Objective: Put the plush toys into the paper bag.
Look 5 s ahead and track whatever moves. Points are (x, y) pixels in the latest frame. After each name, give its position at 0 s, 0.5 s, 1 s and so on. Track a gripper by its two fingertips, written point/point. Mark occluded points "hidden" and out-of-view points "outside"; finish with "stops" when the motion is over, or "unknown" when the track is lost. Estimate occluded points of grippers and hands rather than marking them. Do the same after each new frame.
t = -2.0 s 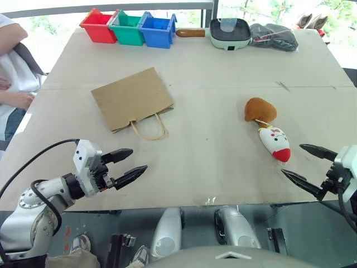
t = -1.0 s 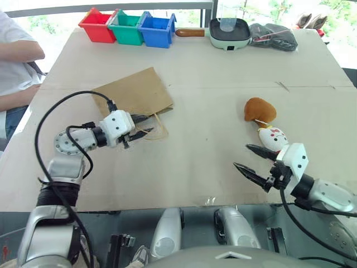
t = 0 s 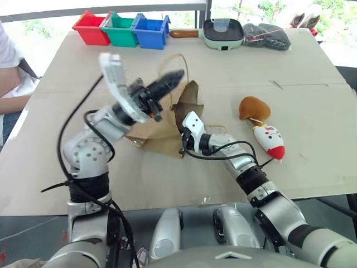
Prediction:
brown paper bag: (165, 120) (170, 117) (178, 115) (184, 117) (181, 122) (185, 124) (176, 128) (172, 127) (168, 126) (165, 124) (161, 130)
white and red plush toy: (269, 142) (270, 142) (272, 143) (272, 142) (254, 132) (206, 112) (192, 122) (188, 125) (184, 127) (180, 128) hidden
brown plush toy: (255, 110) (256, 110) (257, 110) (257, 110) (258, 110) (257, 110) (256, 110) (254, 109) (251, 105) (191, 110) (176, 115)
left gripper: (182, 70)/(184, 73) (175, 58)/(177, 61) (176, 54)/(178, 56) (178, 59)/(180, 61) (182, 67)/(184, 70) (189, 71)/(190, 74) (186, 76)/(188, 79) (171, 68)/(173, 71) (157, 65)/(158, 68) (159, 64)/(161, 67) (150, 69)/(152, 71)
right gripper: (170, 126)/(168, 130) (205, 119)/(199, 127) (250, 111)/(237, 123) (276, 127)/(267, 138) (256, 125)/(251, 133) (209, 106)/(205, 114) (202, 111)/(200, 121) (240, 107)/(236, 116) (256, 104)/(252, 109) (196, 104)/(193, 113) (179, 107)/(181, 126)

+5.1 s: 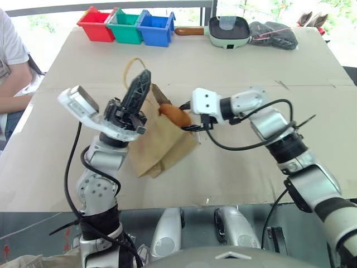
brown paper bag: (160, 132) (151, 140) (156, 143) (178, 127) (204, 116) (196, 120) (199, 119) (192, 121) (184, 121) (182, 122) (179, 122)
white and red plush toy: hidden (166, 136) (169, 138) hidden (210, 112) (197, 121) (201, 121) (195, 123) (191, 128) hidden hidden
brown plush toy: (175, 116) (199, 128) (195, 128) (240, 98) (247, 74) (283, 52) (189, 33) (201, 89) (188, 105) (192, 112) (190, 112)
left gripper: (147, 70)/(150, 72) (137, 65)/(141, 68) (153, 72)/(156, 74) (189, 45)/(191, 47) (178, 82)/(180, 84) (174, 85)/(176, 88) (178, 72)/(180, 75) (164, 73)/(166, 76) (161, 85)/(163, 88) (155, 94)/(157, 97) (157, 89)/(159, 92)
right gripper: (177, 108)/(181, 128) (218, 114)/(213, 130) (197, 118)/(196, 131) (245, 92)/(242, 97) (258, 66)/(253, 74) (296, 42)/(291, 51) (210, 21)/(199, 30) (211, 79)/(207, 88) (187, 97)/(188, 108) (205, 76)/(199, 108) (207, 79)/(199, 99)

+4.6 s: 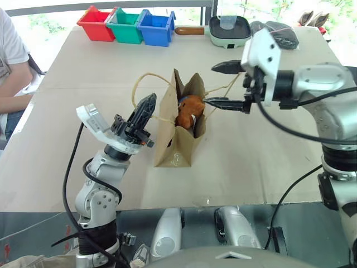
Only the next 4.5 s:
brown paper bag: (180, 122) (179, 122) (179, 122) (186, 119) (193, 116) (198, 114) (199, 111) (204, 104) stops
brown plush toy: (190, 112) (191, 112) (190, 113) (197, 112) (204, 110) (210, 109) (209, 107) hidden hidden hidden
left gripper: (153, 93)/(156, 96) (157, 88)/(159, 91) (161, 84)/(162, 87) (153, 83)/(156, 88) (145, 81)/(150, 89) (143, 86)/(149, 96) (163, 110)/(170, 123) (174, 107)/(186, 112) (175, 102)/(184, 109) (172, 96)/(178, 107)
right gripper: (211, 69)/(202, 100) (206, 82)/(198, 99) (192, 91)/(187, 95) (206, 103)/(201, 112) (220, 115)/(215, 128) (223, 126)/(218, 140) (188, 132)/(187, 135) (187, 132)/(187, 136) (231, 127)/(221, 142) (266, 122)/(249, 146)

